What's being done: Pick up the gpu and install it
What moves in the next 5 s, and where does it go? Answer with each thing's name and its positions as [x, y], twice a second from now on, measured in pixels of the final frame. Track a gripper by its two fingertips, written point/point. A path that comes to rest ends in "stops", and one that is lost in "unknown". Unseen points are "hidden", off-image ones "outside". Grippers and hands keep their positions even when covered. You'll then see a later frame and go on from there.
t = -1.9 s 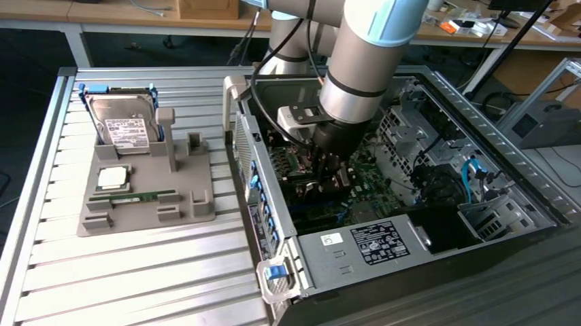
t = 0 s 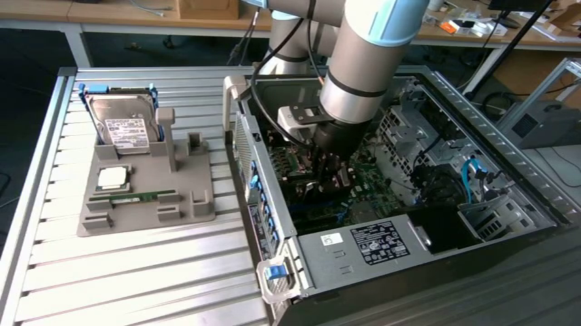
gripper: [313, 187]/[316, 194] [313, 187]/[316, 195] [313, 187]/[316, 195] [313, 187]/[316, 195] [313, 188]/[316, 195] [312, 188]/[316, 196] [312, 188]/[316, 196] [311, 184]/[318, 199] [312, 183]/[318, 197] [315, 172]/[322, 187] [318, 172]/[320, 177]

